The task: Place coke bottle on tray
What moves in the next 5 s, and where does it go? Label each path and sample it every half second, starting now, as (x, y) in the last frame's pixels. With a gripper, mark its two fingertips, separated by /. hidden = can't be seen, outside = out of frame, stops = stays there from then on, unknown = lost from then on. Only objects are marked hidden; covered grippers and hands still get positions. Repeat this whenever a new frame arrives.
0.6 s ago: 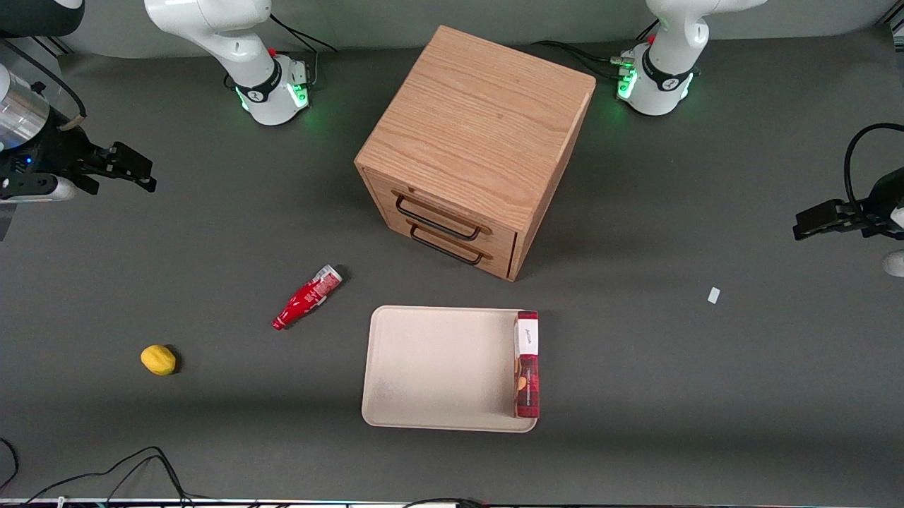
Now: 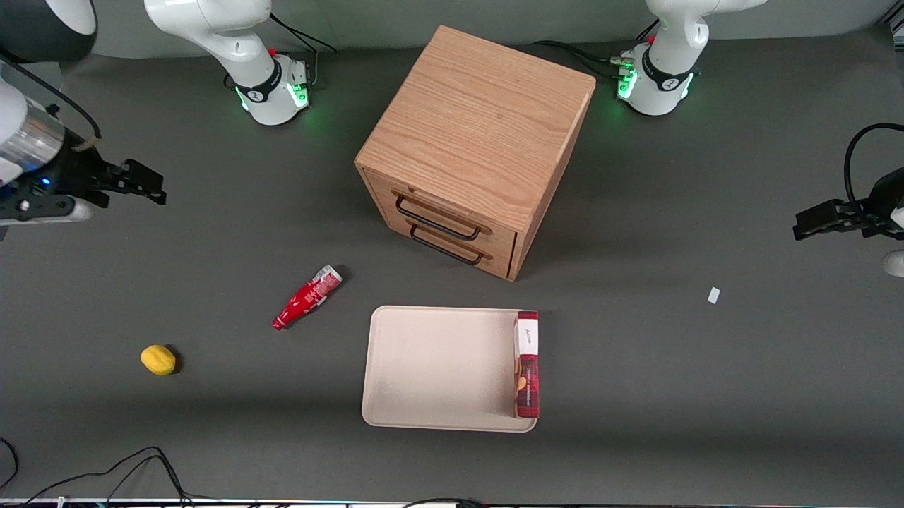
red coke bottle: (308, 296) (308, 296) (308, 296) (308, 296) (308, 296) (309, 297) (299, 306) (313, 322) (342, 340) (370, 359) (385, 368)
gripper: (113, 204)/(165, 201) (211, 240)/(254, 254) (272, 274)/(301, 301) (297, 287)/(321, 313) (300, 286)/(323, 311) (307, 291)/(321, 306) (300, 300)/(314, 315) (281, 300)/(301, 313) (310, 313)/(337, 316) (363, 364)/(388, 361) (380, 362)/(401, 360)

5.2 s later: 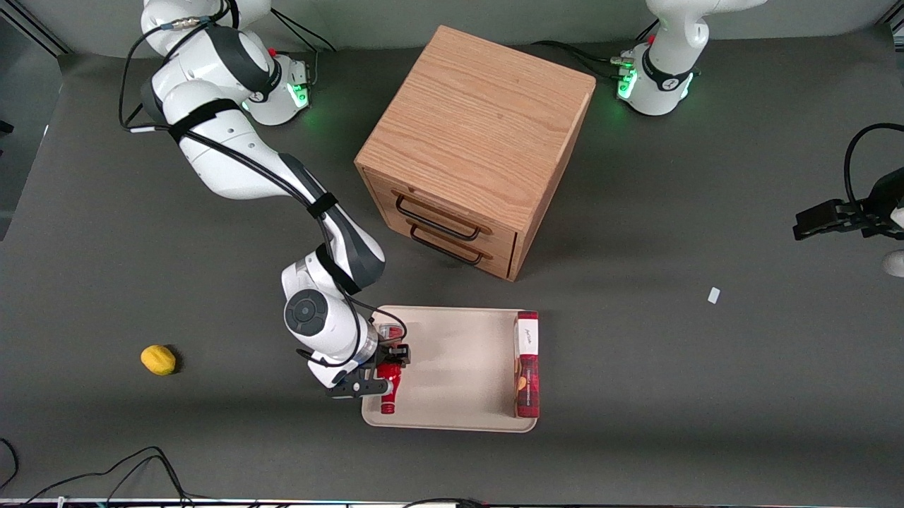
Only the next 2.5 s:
gripper: (383, 366)/(404, 364) (380, 373)/(405, 371) (374, 377)/(410, 375) (370, 385)/(408, 382) (309, 363)/(351, 360) (210, 295)/(254, 292)

